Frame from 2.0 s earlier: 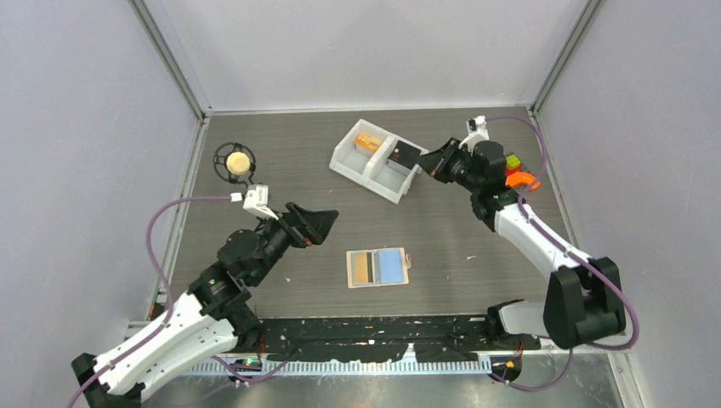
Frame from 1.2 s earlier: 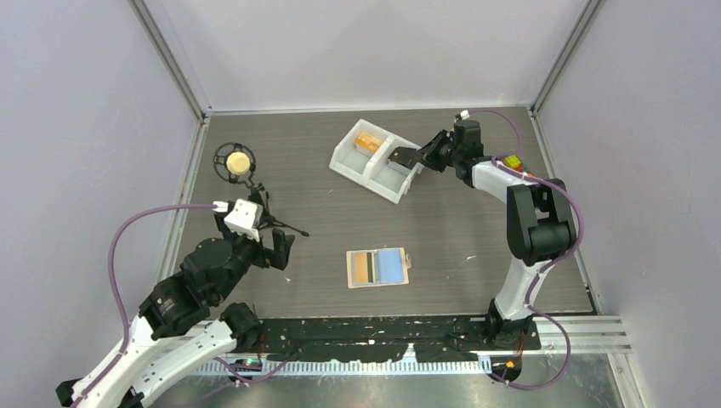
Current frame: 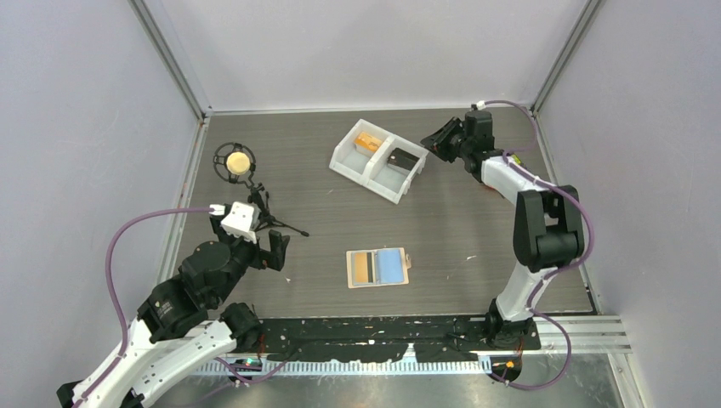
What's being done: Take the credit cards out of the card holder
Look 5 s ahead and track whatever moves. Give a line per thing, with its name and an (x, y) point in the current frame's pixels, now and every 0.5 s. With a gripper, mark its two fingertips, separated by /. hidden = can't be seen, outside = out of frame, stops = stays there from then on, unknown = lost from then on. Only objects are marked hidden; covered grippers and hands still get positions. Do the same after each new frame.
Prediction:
orange credit card: (363, 267) (363, 267) (363, 267) (363, 267) (363, 267) (363, 267) (365, 267) (369, 266) (373, 265) (380, 254) (384, 241)
robot's left gripper: (253, 223)/(289, 235) (264, 227)/(298, 242) (305, 254)/(327, 262) (339, 265)/(347, 266) (351, 271)/(354, 271) (353, 274)/(356, 274) (354, 275)/(357, 276) (354, 276)/(356, 276) (355, 276)/(357, 276) (354, 270)/(363, 271) (340, 244)/(358, 242)
robot's right gripper: (422, 142)/(426, 146) (406, 178)/(414, 180) (387, 252)/(393, 252) (375, 263)/(380, 263) (374, 266)/(378, 267) (372, 268)/(376, 269) (371, 268)/(375, 268) (374, 268)/(374, 268) (381, 264)/(381, 264) (395, 248)/(395, 248) (395, 241)/(395, 241)

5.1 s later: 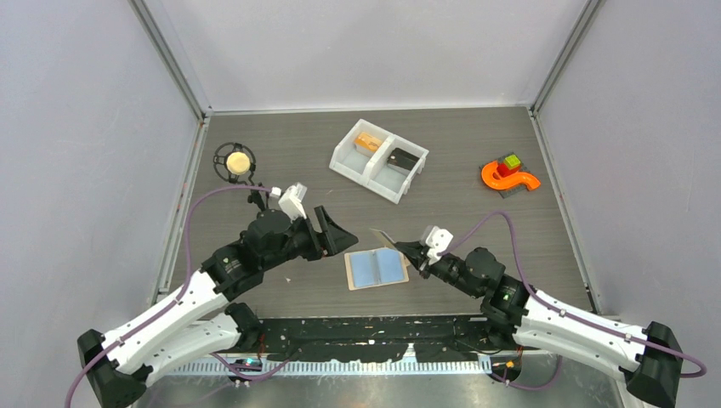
orange credit card: (384, 239) (381, 246) (373, 253) (371, 254) (374, 253) (372, 259) (369, 276) (369, 281) (371, 260) (373, 240) (378, 236)
robot's left gripper: (338, 242)/(356, 237) (351, 239)/(365, 229) (358, 247)/(365, 237) (358, 245)/(361, 240) (359, 244)/(359, 244) (360, 249)/(360, 249) (362, 264)/(363, 264) (363, 276)/(363, 276) (351, 259)/(358, 270) (353, 253)/(360, 265) (364, 246)/(369, 254)
robot's right gripper: (396, 243)/(396, 243) (389, 250)/(389, 249) (381, 257)/(381, 256) (377, 262)/(377, 262) (375, 272)/(382, 256) (379, 249)/(392, 234) (373, 274)/(380, 258) (369, 284)/(369, 283) (372, 257)/(372, 257) (378, 238)/(378, 238) (383, 234)/(383, 234)

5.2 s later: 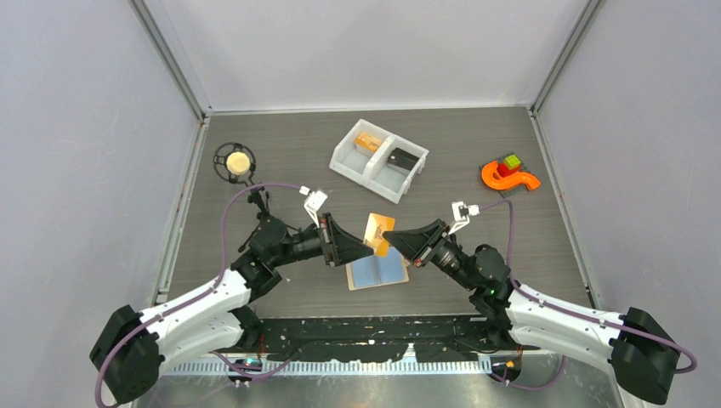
orange credit card: (380, 234) (376, 250) (371, 265) (369, 273) (372, 260) (376, 214) (380, 155) (376, 145) (371, 142) stops
robot's left gripper: (371, 247)/(373, 249) (369, 258)/(369, 258) (358, 277)/(358, 278) (357, 283)/(357, 284) (353, 275)/(359, 284) (327, 247)/(351, 261) (313, 222)/(342, 236) (298, 224)/(328, 241) (291, 225)/(322, 243) stops
robot's right gripper: (385, 232)/(385, 232) (391, 237)/(396, 230) (377, 247)/(380, 237) (375, 263)/(376, 256) (375, 257)/(375, 257) (384, 201)/(384, 201) (388, 149)/(388, 149) (380, 125)/(380, 125) (375, 126)/(375, 126) (376, 137)/(376, 138) (379, 139)/(379, 140)

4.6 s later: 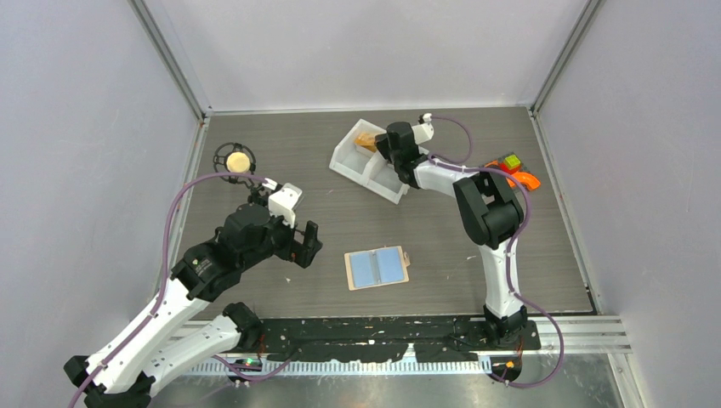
robot's left gripper: (291, 225)/(321, 243) (290, 225)/(321, 243) (289, 225)/(320, 243) (289, 226)/(320, 244) (290, 227)/(320, 245) (290, 233)/(320, 251) (279, 238)/(310, 252) (301, 265)/(325, 271) (298, 257)/(321, 263) (275, 250)/(301, 256) (270, 249)/(297, 256)
robot's right gripper: (378, 138)/(378, 139) (377, 139)/(377, 139) (374, 139)/(374, 139) (374, 135)/(375, 137) (377, 136)/(380, 141) (403, 113)/(411, 120) (392, 191)/(400, 192) (386, 251)/(393, 250) (359, 263)/(376, 258) (352, 269)/(373, 261) (354, 274)/(376, 265)

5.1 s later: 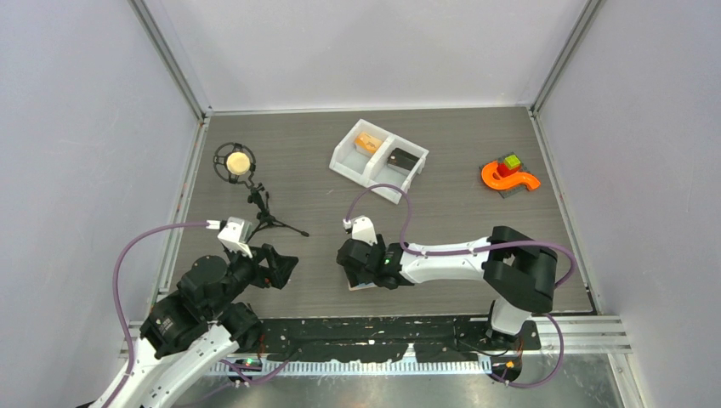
beige card holder with blue sleeves: (376, 267) (376, 267) (376, 267) (374, 267) (384, 261) (395, 257) stops
robot's left gripper: (270, 249)/(297, 256) (270, 249)/(297, 256) (270, 249)/(297, 256) (273, 250)/(300, 257) (290, 259)/(316, 266) (293, 257)/(319, 264) (295, 256)/(321, 262) (293, 254)/(319, 261) (287, 253)/(313, 260) stops
robot's right gripper: (353, 274)/(375, 265) (352, 273)/(375, 264) (353, 273)/(374, 264) (354, 269)/(371, 263) (363, 259)/(378, 257) (388, 251)/(405, 252) (412, 239)/(428, 243) (395, 247)/(416, 246) (369, 257)/(393, 252) (370, 260)/(390, 255) (370, 260)/(384, 257)

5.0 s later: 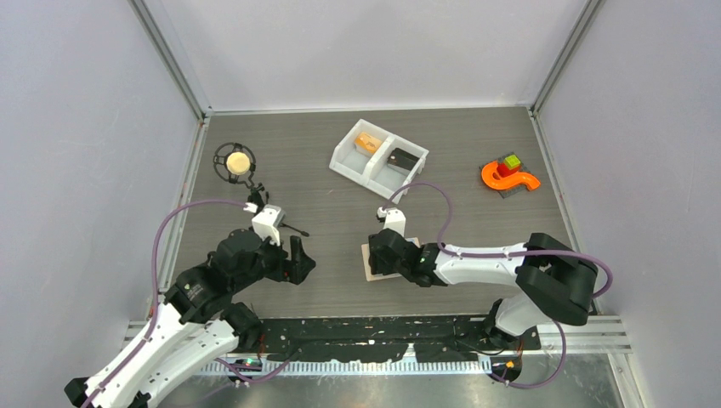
robot's left gripper: (289, 254)/(315, 262) (305, 260)/(329, 267) (314, 261)/(338, 267) (317, 258)/(341, 265) (316, 257)/(341, 265) (312, 255)/(336, 262) stops
robot's right gripper: (370, 261)/(383, 259) (376, 258)/(386, 257) (381, 256)/(386, 256) (410, 248)/(419, 249) (407, 246)/(422, 247) (371, 255)/(392, 251) (363, 262)/(386, 255) stops

